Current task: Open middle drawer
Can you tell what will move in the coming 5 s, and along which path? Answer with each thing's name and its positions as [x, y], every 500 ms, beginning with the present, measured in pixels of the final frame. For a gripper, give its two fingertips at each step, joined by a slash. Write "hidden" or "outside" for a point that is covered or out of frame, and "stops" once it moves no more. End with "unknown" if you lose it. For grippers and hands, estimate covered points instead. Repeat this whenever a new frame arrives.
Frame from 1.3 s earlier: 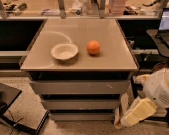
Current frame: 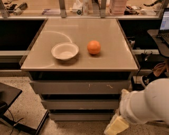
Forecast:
robot gripper: [123, 90]/[106, 133] [124, 95]/[108, 134] [129, 94]/[111, 133] [126, 93]/[109, 132] [117, 92]/[101, 130] [109, 92]/[94, 130] [110, 93]/[93, 130] [104, 95]/[91, 134] [102, 96]/[91, 134] [103, 95]/[92, 132] [106, 94]/[94, 128]

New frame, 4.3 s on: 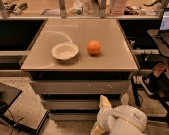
robot gripper: [101, 96]/[91, 134] [105, 94]/[94, 129] [106, 94]/[95, 128] [101, 96]/[90, 128] [100, 98]/[89, 127] [100, 99]/[89, 126] [101, 101]/[89, 125] [102, 99]/[89, 121] [102, 96]/[90, 118] [102, 95]/[90, 115] [102, 95]/[89, 115]

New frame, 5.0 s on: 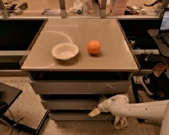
gray drawer: [81, 103] [81, 103] [81, 103] [81, 104] [81, 105] [81, 105] [81, 105] [81, 107] stops
robot gripper: [102, 95]/[89, 115] [101, 95]/[91, 110] [99, 97]/[92, 108] [98, 99]/[93, 109] [97, 102]/[93, 110] [96, 102]/[93, 110] [96, 102]/[93, 111] [96, 105]/[93, 113] [97, 105]/[93, 113] stops

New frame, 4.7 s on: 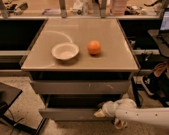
gray drawer: [81, 107] [81, 107] [81, 108] [80, 108] [80, 109] [80, 110] [81, 110] [81, 111] [81, 112] stops
robot gripper: [97, 106]/[94, 114] [97, 106]/[94, 114] [97, 107]/[94, 115] [97, 108]/[94, 117] [97, 109]/[93, 118] [98, 110]/[94, 119] [98, 111]/[95, 120] [99, 112]/[95, 121] [99, 114]/[96, 123] [99, 115]/[96, 124] [99, 116]/[96, 125]

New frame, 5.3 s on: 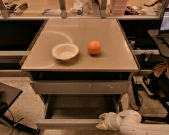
gray drawer: [81, 113] [81, 114] [81, 114] [81, 115] [81, 115] [81, 116] [81, 116] [81, 117] stops
robot gripper: [99, 117]/[96, 126] [99, 118]/[97, 127] [99, 119]/[97, 128] [100, 120]/[97, 129] [100, 121]/[97, 130] [100, 122]/[97, 131] [101, 123]/[97, 133] [101, 124]/[98, 134] [101, 125]/[98, 134] [101, 126]/[98, 134] [103, 124]/[99, 134]

